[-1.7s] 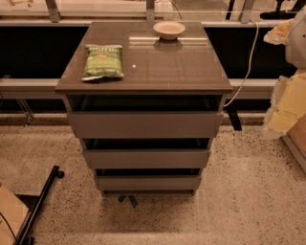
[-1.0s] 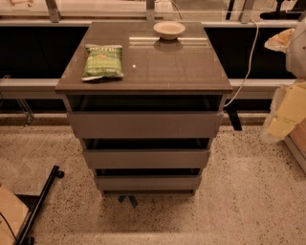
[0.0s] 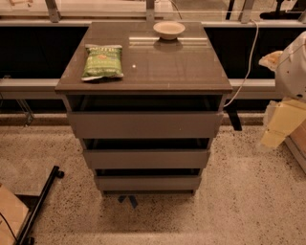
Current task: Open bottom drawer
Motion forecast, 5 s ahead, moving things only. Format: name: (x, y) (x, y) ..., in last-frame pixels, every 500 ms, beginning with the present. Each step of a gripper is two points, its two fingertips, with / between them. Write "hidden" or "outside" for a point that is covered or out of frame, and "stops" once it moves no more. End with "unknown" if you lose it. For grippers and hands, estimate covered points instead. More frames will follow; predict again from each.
robot gripper with yellow fingers: (259, 63)/(263, 150) (240, 85)/(242, 165) (230, 98)/(230, 174) (224, 108)/(222, 181) (213, 120)/(210, 189) (203, 132)/(198, 195) (198, 138)/(191, 197) (197, 143)/(189, 200) (194, 155)/(186, 208) (192, 164)/(184, 213) (192, 166)/(184, 215)

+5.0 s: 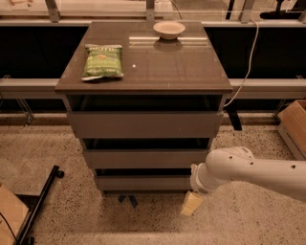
robot gripper with yellow fingers: (192, 166)/(184, 215) (185, 166)/(178, 214) (179, 166)/(172, 213) (181, 170)/(171, 217) (181, 172)/(170, 216) (182, 174)/(168, 214) (180, 175)/(166, 211) (177, 174)/(165, 207) (173, 170)/(163, 202) (171, 171)/(163, 196) (169, 172)/(163, 190)

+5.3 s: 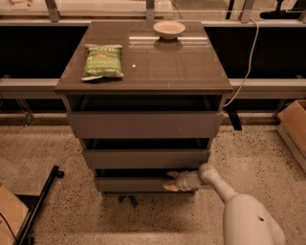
gray drawer: (147, 180) (147, 182) (147, 184) (147, 186) (147, 189) (147, 190) (147, 190) (147, 190) (147, 188) (147, 185) (147, 184)
robot gripper with yellow fingers: (167, 173)/(163, 186) (166, 178)/(163, 189) (165, 183)/(163, 191) (165, 188)/(164, 193) (167, 191)/(167, 194) (166, 196)/(166, 198) (166, 197)/(165, 200) (165, 196)/(164, 203) (165, 192)/(163, 212) (169, 186)/(163, 214) (171, 184)/(163, 214)

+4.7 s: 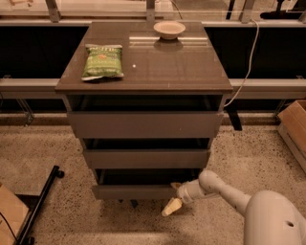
robot gripper with yellow fingers: (171, 184)/(163, 214) (171, 184)/(163, 214) (170, 184)/(162, 212) (166, 186)/(161, 206) (158, 185)/(158, 189) (157, 185)/(157, 188) (162, 180)/(158, 195) (169, 176)/(160, 204) (173, 178)/(163, 209) (172, 187)/(164, 207) (170, 192)/(167, 202)

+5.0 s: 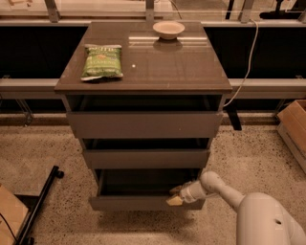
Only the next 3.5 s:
gray drawer: (147, 189) (147, 191) (147, 193) (147, 194) (147, 194) (147, 194) stops
robot gripper with yellow fingers: (170, 192)/(167, 202) (172, 195)/(170, 202) (175, 198)/(174, 201) (174, 200)/(174, 203) (176, 200)/(172, 210) (179, 201)/(170, 220) (185, 202)/(170, 230) (185, 204)/(169, 232)

